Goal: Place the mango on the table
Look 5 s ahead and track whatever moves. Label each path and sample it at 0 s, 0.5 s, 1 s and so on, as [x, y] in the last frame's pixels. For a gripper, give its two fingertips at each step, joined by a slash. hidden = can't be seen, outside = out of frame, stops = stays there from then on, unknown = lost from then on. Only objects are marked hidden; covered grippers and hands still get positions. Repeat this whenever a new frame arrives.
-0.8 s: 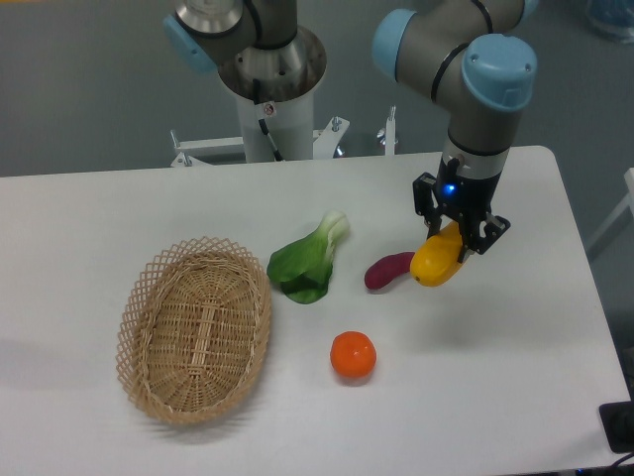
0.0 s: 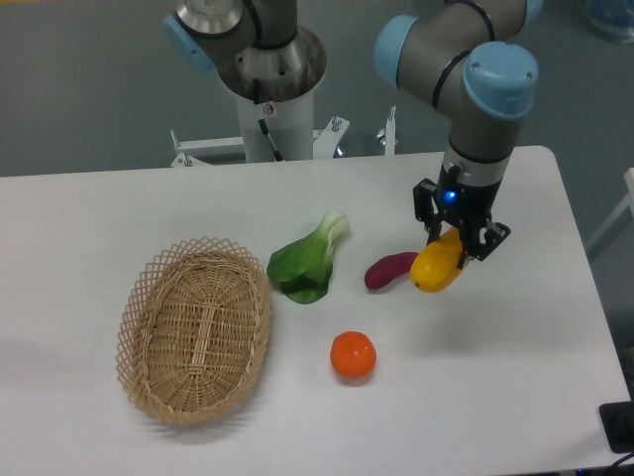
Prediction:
yellow mango: [440, 258] [436, 293] [434, 337] [428, 363] [423, 389] [418, 399] stops
gripper: [457, 262]/[435, 246] [453, 297]/[429, 283] [455, 339]/[429, 326] [444, 393]/[419, 379] [441, 406]/[416, 392] [435, 402]/[410, 388] [435, 402]/[407, 386] [434, 402]/[404, 384] [444, 407]/[396, 379] [450, 406]/[398, 377] [465, 380]/[412, 350]

